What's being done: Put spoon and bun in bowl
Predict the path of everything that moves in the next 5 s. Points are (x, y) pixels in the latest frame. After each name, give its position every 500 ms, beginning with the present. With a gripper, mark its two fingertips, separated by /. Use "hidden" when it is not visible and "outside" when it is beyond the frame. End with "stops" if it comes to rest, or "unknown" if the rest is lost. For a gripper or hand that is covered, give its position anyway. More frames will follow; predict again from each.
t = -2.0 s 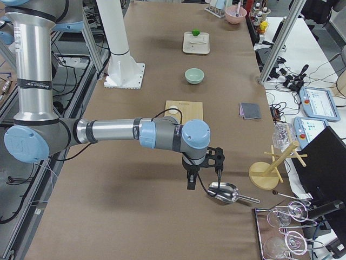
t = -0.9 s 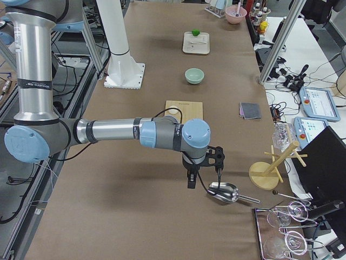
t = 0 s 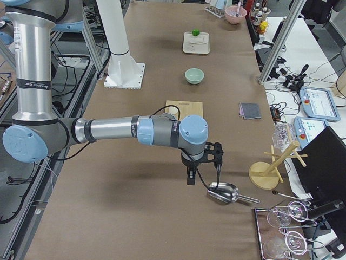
white spoon: (198, 42) (198, 42) (198, 42) (198, 42) (198, 42) (198, 42) (198, 42) (198, 42) (198, 42) (201, 37) (205, 31)
robot's left gripper: outside outside outside/(203, 1) (212, 11)/(210, 16) (213, 30)/(211, 36) (210, 38)/(210, 43) (205, 38)/(204, 44) (200, 43)/(199, 47) (199, 45)/(199, 46) (202, 38)/(201, 39) (207, 34)/(207, 35)
robot's right gripper: (191, 160)/(191, 181) (191, 159)/(190, 179) (188, 160)/(187, 180) (190, 156)/(190, 176) (195, 153)/(196, 172) (195, 149)/(196, 169) (196, 147)/(197, 166) (197, 146)/(199, 164) (198, 131)/(200, 148) (194, 112)/(197, 128) (189, 102)/(190, 115)

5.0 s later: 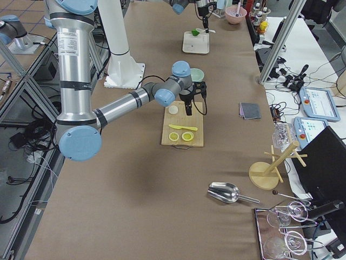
white spoon: (205, 31) (202, 42) (200, 54) (199, 62) (200, 68) (200, 74) (200, 75) stops
white round bun: (173, 109) (173, 109) (173, 109) (176, 106) (180, 101) (184, 96) (187, 88) (189, 80) (192, 73) (193, 75) (193, 78)
robot's left gripper: (207, 34)/(207, 35) (209, 41)/(209, 41) (203, 58)/(203, 59) (202, 63)/(202, 64) (203, 70)/(204, 71) (203, 72)/(203, 73) (201, 64)/(201, 67) (214, 35)/(211, 39) (220, 11)/(217, 15) stops
robot's right gripper: (189, 102)/(190, 115) (178, 99)/(178, 110) (173, 102)/(173, 112) (174, 107)/(174, 112) (180, 102)/(180, 104) (185, 95)/(185, 96) (189, 86)/(189, 88) (194, 73)/(194, 74) (192, 71)/(192, 72) (192, 67)/(192, 73) (195, 62)/(197, 71)

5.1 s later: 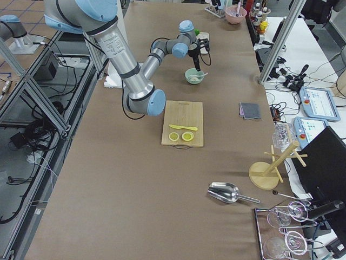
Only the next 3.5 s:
robot's left gripper: (219, 8)/(217, 12) (216, 5)/(214, 9) outside outside outside stops
robot's right gripper: (197, 62)/(199, 71) (199, 77)/(202, 86) (207, 104)/(209, 117) (191, 157)/(194, 176) (183, 171)/(185, 191) (189, 172)/(189, 192) stops

